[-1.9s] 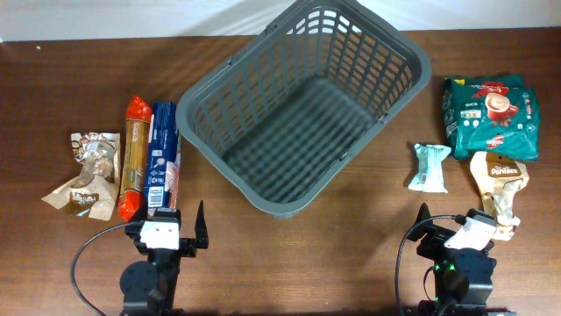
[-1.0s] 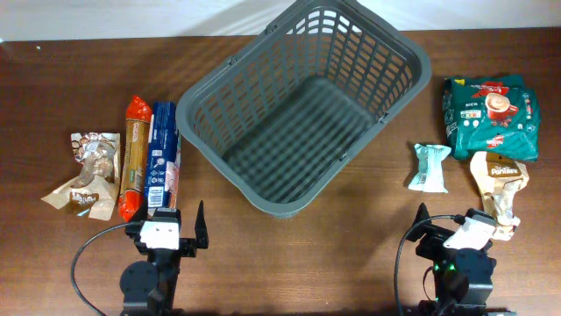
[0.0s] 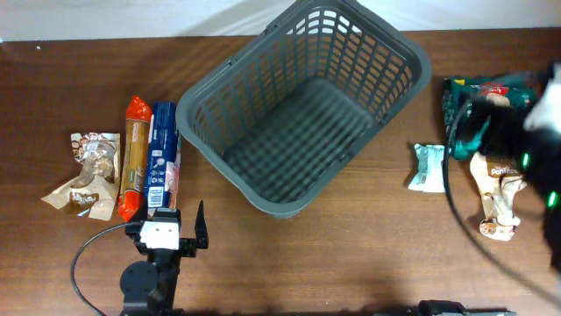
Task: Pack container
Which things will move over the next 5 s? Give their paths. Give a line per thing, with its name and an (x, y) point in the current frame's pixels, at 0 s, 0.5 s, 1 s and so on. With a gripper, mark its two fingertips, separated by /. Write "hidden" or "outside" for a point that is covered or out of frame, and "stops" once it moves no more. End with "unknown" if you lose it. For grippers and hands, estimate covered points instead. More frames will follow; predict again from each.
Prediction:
grey plastic basket: (303, 105) (303, 105) (305, 105) (305, 105) (303, 105) (294, 102) (290, 83) (288, 67) stops
right gripper: (469, 104)/(504, 98) (424, 32)/(438, 39) (411, 45)/(428, 55) (396, 53)/(418, 64) (389, 55)/(413, 67) (391, 58)/(415, 68) (391, 59)/(414, 68) (389, 60)/(415, 70) (389, 65)/(420, 75) (401, 68)/(435, 78) (460, 67)/(487, 76)

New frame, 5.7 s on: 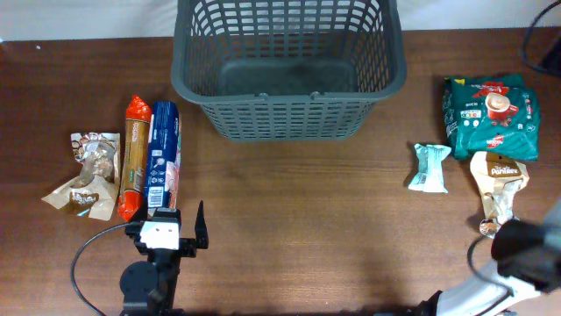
green coffee bag: (491, 117) (491, 117) (494, 116) (501, 118) (506, 120) (504, 113) (496, 82) (480, 54) (422, 42) (362, 42) (332, 54)
right gripper: (543, 65)/(559, 72) (480, 83)/(514, 83) (456, 97)/(498, 96) (451, 105)/(496, 105) (445, 109)/(488, 109) (461, 101)/(481, 103) (474, 66)/(491, 68) (459, 46)/(477, 47) (399, 33)/(416, 37) (326, 39)/(344, 43) (300, 49)/(320, 50)

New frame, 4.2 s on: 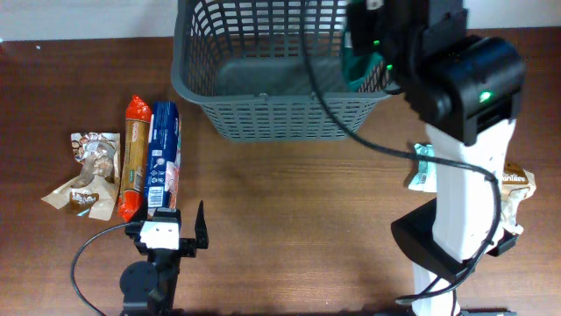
green coffee bag: (384, 46) (347, 39) (321, 64) (301, 83) stops
beige and brown pouch: (506, 199) (506, 199) (506, 199) (506, 199) (506, 199) (506, 199) (507, 201) (508, 204) (508, 204) (509, 190) (512, 156)
right gripper: (352, 40)/(370, 44) (309, 39)/(326, 42) (295, 55)/(315, 55) (299, 60)/(323, 57) (391, 37)/(420, 39) (506, 96)/(533, 115) (484, 169)/(522, 183) (485, 186)/(520, 198) (488, 187)/(515, 196) (494, 175)/(513, 182) (505, 146)/(520, 153)

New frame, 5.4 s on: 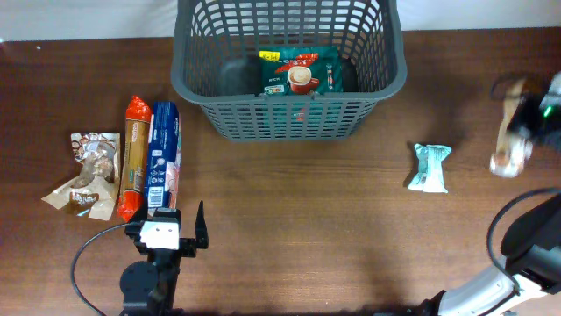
beige and brown pouch: (514, 128) (362, 62) (257, 19) (241, 29) (231, 47) (232, 59) (234, 69) (237, 79) stops
small light teal packet: (430, 168) (430, 168) (430, 168) (430, 168) (430, 168) (430, 168) (430, 168) (430, 168) (430, 168) (431, 167) (443, 133)
right gripper: (514, 123)/(526, 130) (371, 68)/(382, 75) (271, 34)/(283, 41) (254, 45)/(265, 53) (244, 66)/(256, 76) (317, 73)/(335, 86) (411, 76)/(436, 92) (505, 79)/(536, 98) (424, 140)/(461, 150) (424, 164)/(446, 169) (439, 133)/(453, 139)

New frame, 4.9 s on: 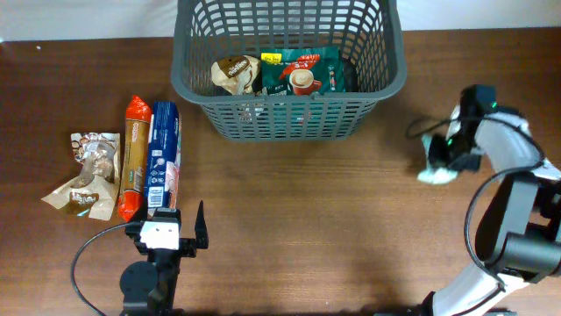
small light teal packet: (437, 159) (463, 29) (355, 10) (333, 26) (341, 43) (345, 61) (349, 79) stops
left gripper: (143, 202)/(202, 200) (143, 202)/(202, 200) (143, 202)/(202, 200) (143, 202)/(202, 200) (143, 202)/(202, 200) (143, 202)/(202, 200) (143, 202)/(202, 200) (143, 202)/(202, 200) (142, 201)/(201, 199) (95, 179)/(148, 169) (131, 144)/(160, 144)
right gripper: (431, 158)/(445, 162) (471, 35)/(482, 43) (360, 20)/(370, 25) (331, 36)/(343, 40) (342, 47)/(356, 50) (390, 28)/(412, 31) (437, 8)/(467, 13) (533, 40)/(544, 48) (547, 63)/(559, 72) stops

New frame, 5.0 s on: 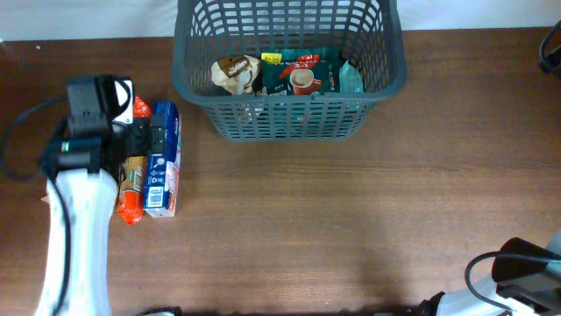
blue tissue multipack: (163, 159) (163, 159) (140, 116) (108, 57) (215, 22) (268, 38) (277, 45) (276, 47) stops
left gripper: (131, 144)/(160, 144) (147, 154)/(180, 154) (122, 120)/(157, 120) (88, 68)/(125, 68) (184, 42)/(205, 70) (252, 33)/(257, 63) (238, 52)/(244, 77) (172, 89)/(188, 103) (106, 126)/(131, 128) (109, 145)/(137, 146) (125, 156)/(153, 158)

